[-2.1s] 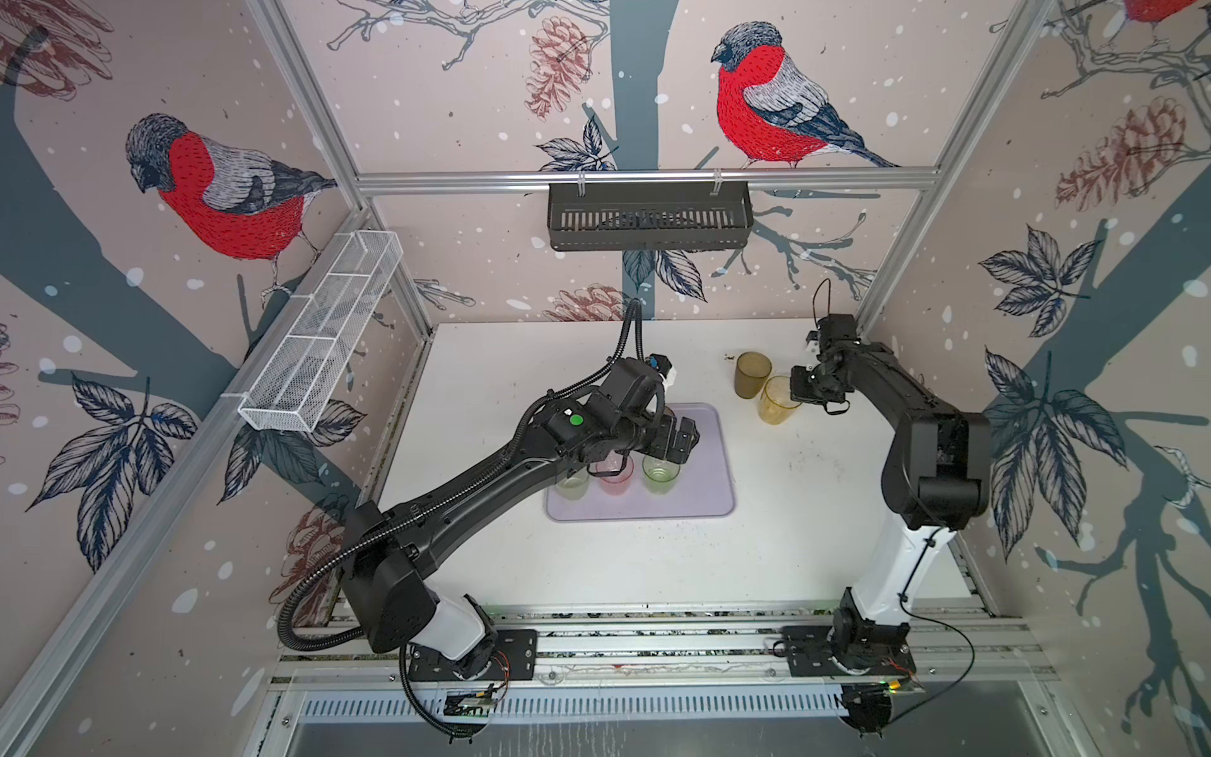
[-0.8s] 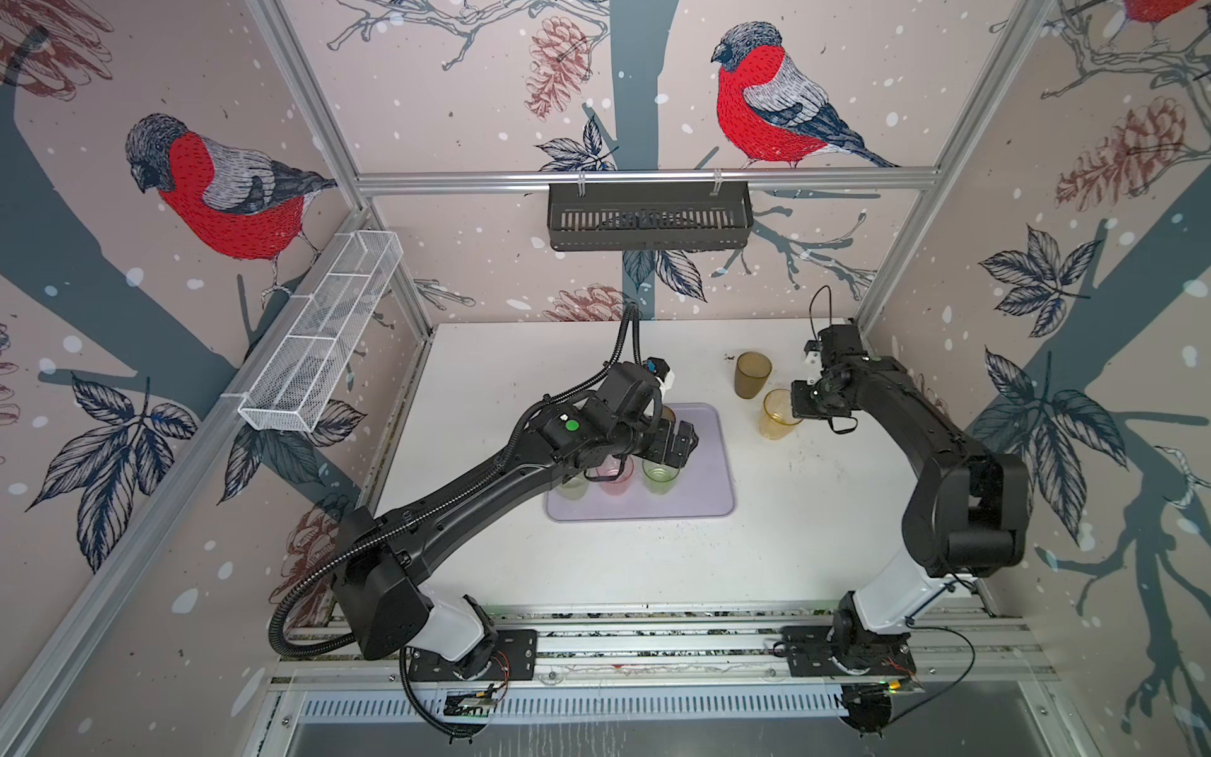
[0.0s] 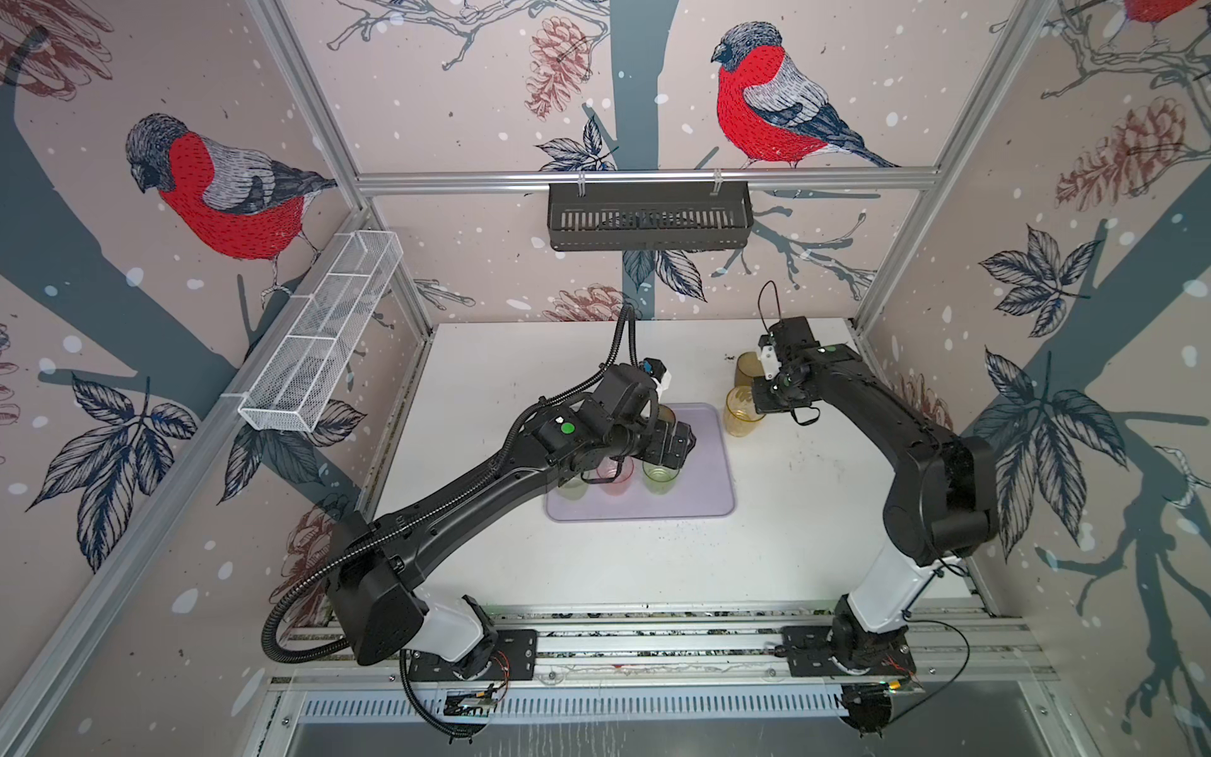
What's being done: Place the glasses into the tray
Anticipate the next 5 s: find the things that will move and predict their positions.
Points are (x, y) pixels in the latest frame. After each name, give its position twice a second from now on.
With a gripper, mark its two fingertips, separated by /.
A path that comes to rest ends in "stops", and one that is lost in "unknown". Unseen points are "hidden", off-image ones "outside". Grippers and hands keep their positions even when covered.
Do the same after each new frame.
yellow glass: (742, 411) (724, 398) (709, 400) (703, 406) (700, 410) stops
robot's right gripper: (761, 400)/(762, 400) (740, 387)/(742, 387) (727, 391)/(728, 391) (721, 395)/(722, 395) (716, 401)/(717, 401) stops

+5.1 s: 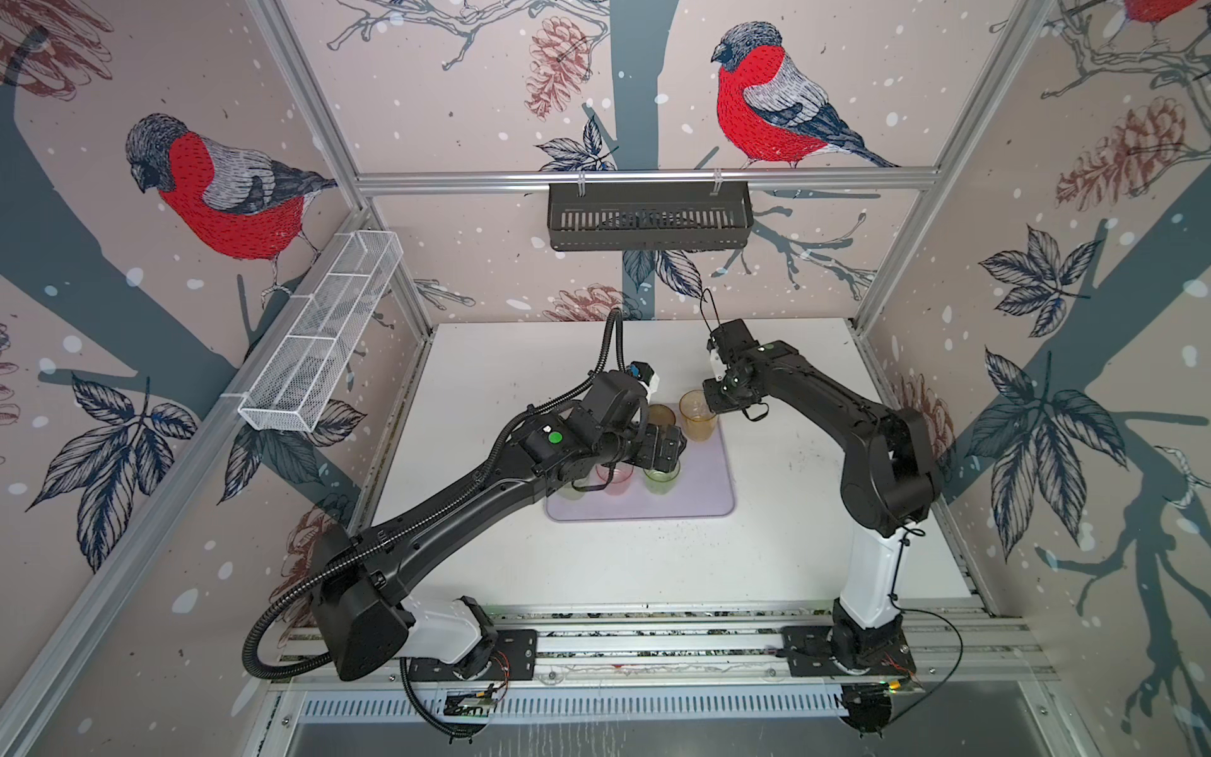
robot's left gripper: (637, 431)/(685, 443) (637, 431)/(685, 443) (637, 431)/(685, 443) (638, 431)/(685, 443) (640, 428)/(687, 441) (642, 428)/(689, 441) (647, 423)/(695, 435) (657, 414)/(704, 428) (668, 407)/(714, 422) (670, 405)/(716, 420) (681, 399)/(726, 418)
robot's right gripper: (712, 402)/(722, 400) (712, 405)/(723, 403) (711, 407)/(727, 405) (709, 404)/(729, 402) (715, 395)/(736, 394) (736, 382)/(761, 382) (760, 370)/(784, 372) (764, 366)/(787, 369) (763, 366)/(785, 369) stops

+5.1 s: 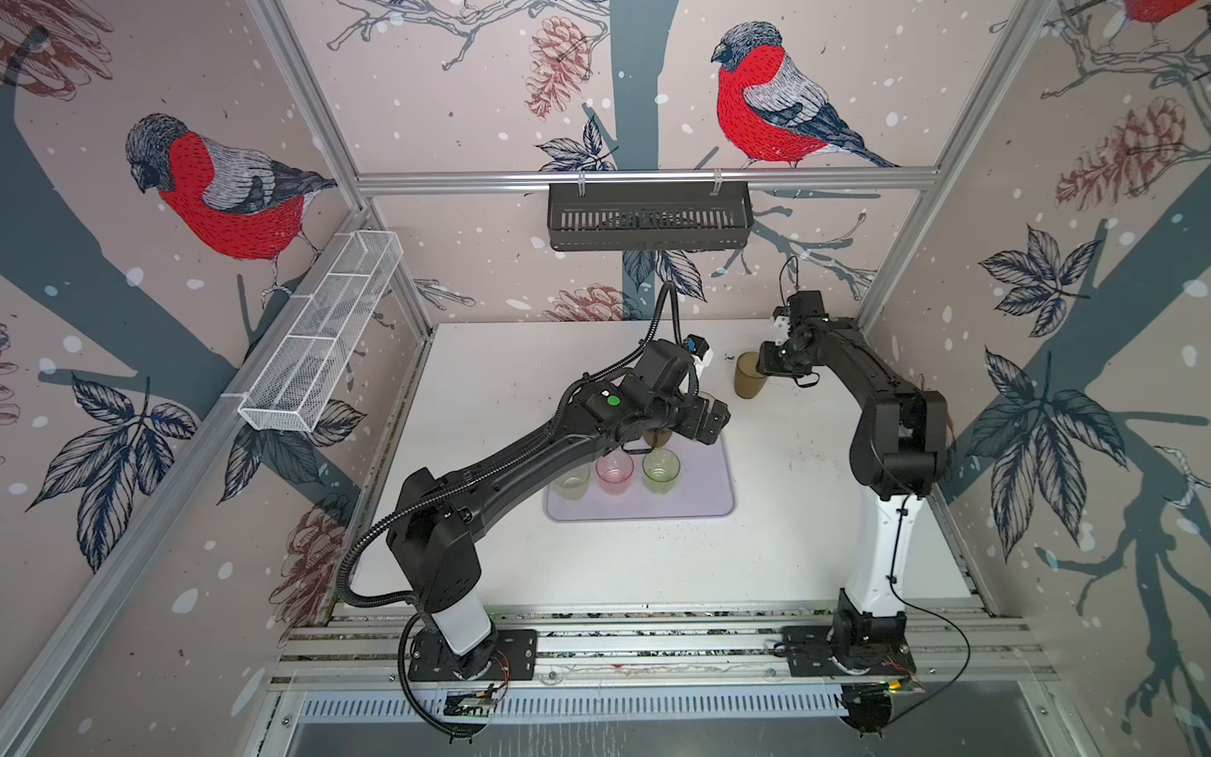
brown glass: (751, 375) (751, 375) (751, 375) (751, 376) (751, 377) (753, 377) (757, 374) (757, 380) (754, 393) (751, 405) (739, 421)
robot's left gripper: (684, 398)/(729, 418) (695, 389)/(738, 412) (697, 390)/(740, 413) (695, 389)/(738, 411) (690, 393)/(734, 415) (685, 392)/(729, 414) (675, 398)/(719, 419) (661, 403)/(706, 424) (649, 419)/(695, 439) (647, 422)/(692, 442) (641, 430)/(686, 448)
robot's right gripper: (759, 364)/(776, 366) (762, 363)/(774, 365) (764, 365)/(771, 366) (765, 366)/(770, 367) (768, 366)/(772, 366) (771, 368)/(773, 368) (776, 367)/(777, 367) (785, 369)/(786, 369) (784, 383)/(785, 383) (769, 397)/(770, 397) (753, 414)/(755, 414)

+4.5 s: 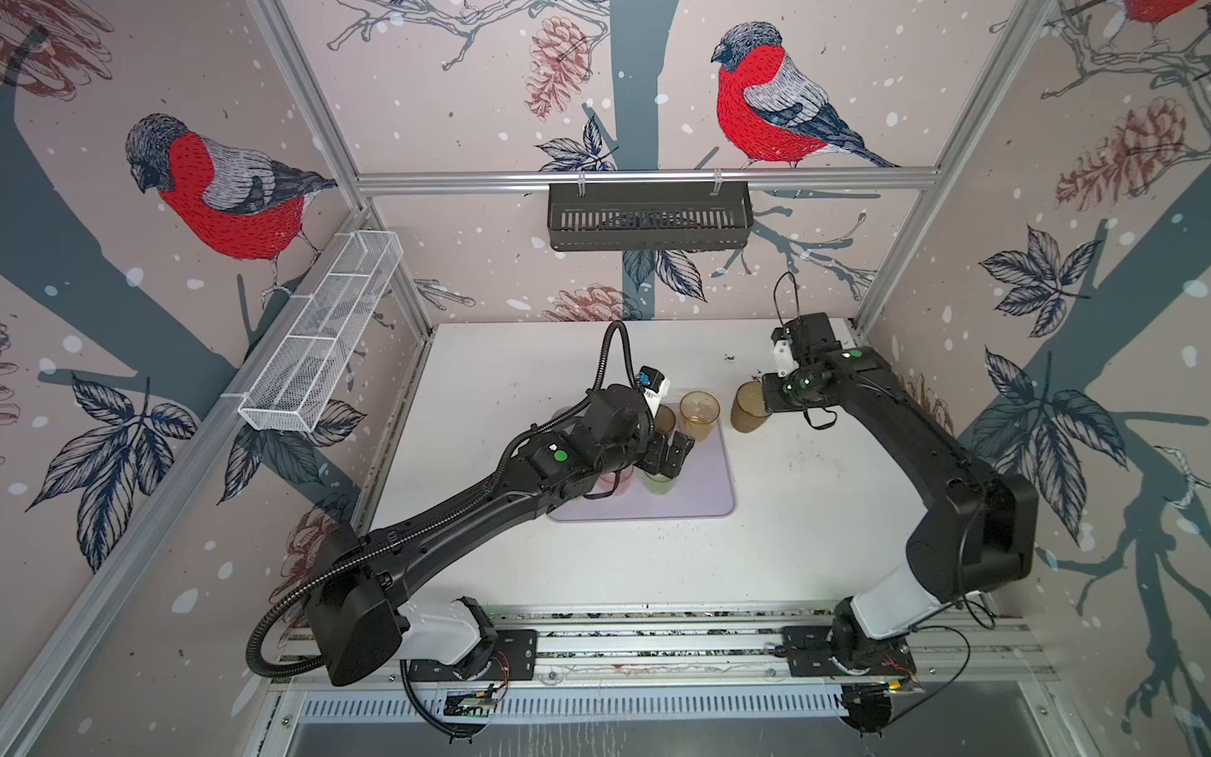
brown glass: (751, 405) (739, 421) (727, 437) (716, 452) (709, 461) stops
robot's left gripper: (647, 422)/(692, 442) (641, 430)/(686, 448) (636, 433)/(681, 451) (635, 434)/(681, 452) stops
robot's right gripper: (769, 397)/(770, 397) (753, 414)/(755, 414) (739, 433)/(741, 433) (731, 442)/(732, 442) (724, 449)/(726, 449) stops

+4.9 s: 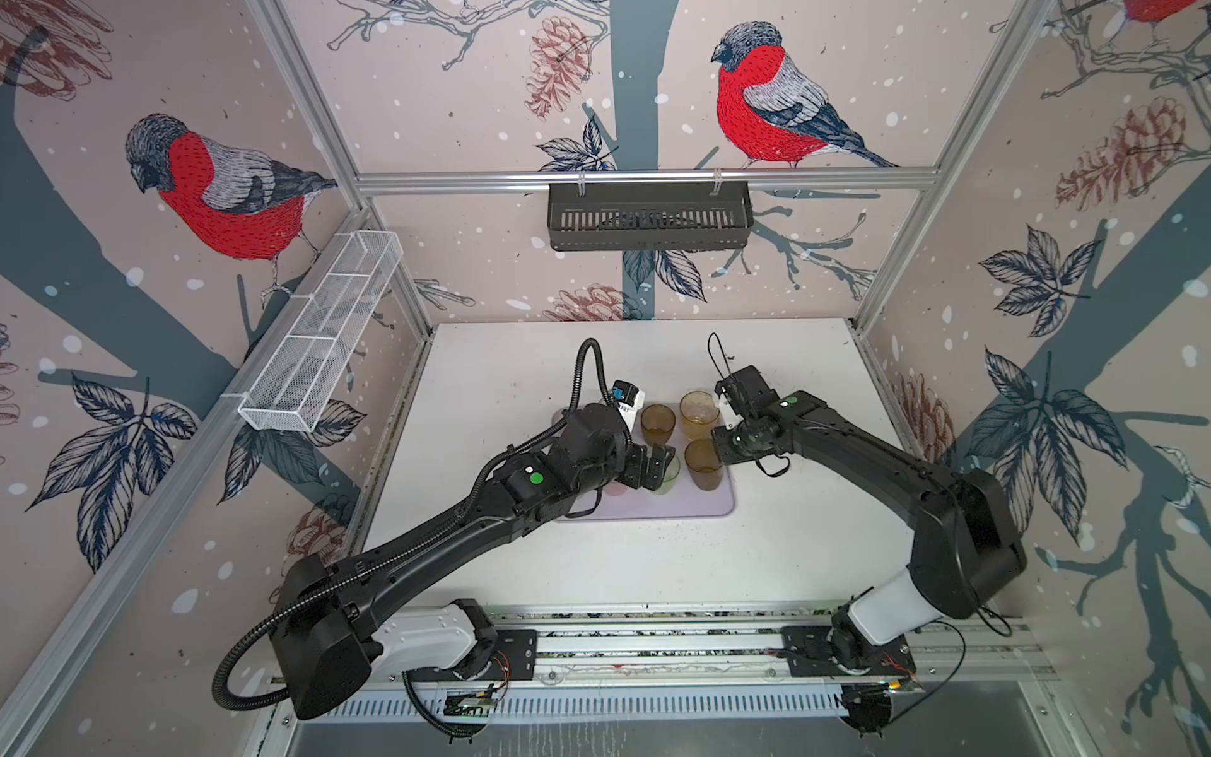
robot's left gripper: (627, 435)/(673, 452) (625, 437)/(671, 453) (625, 436)/(671, 452) (622, 434)/(668, 449) (591, 430)/(637, 441) (546, 434)/(594, 437) (502, 442)/(552, 435) (445, 468)/(495, 446) (429, 491)/(478, 469) (433, 477)/(482, 458) (446, 445)/(493, 430)
robot's right gripper: (715, 449)/(725, 448) (714, 454)/(729, 452) (711, 453)/(731, 451) (712, 439)/(734, 436) (739, 431)/(769, 430) (778, 421)/(812, 425) (793, 415)/(841, 424) (829, 418)/(878, 435) (828, 433)/(875, 451) (822, 424)/(867, 440) (817, 412)/(862, 426)

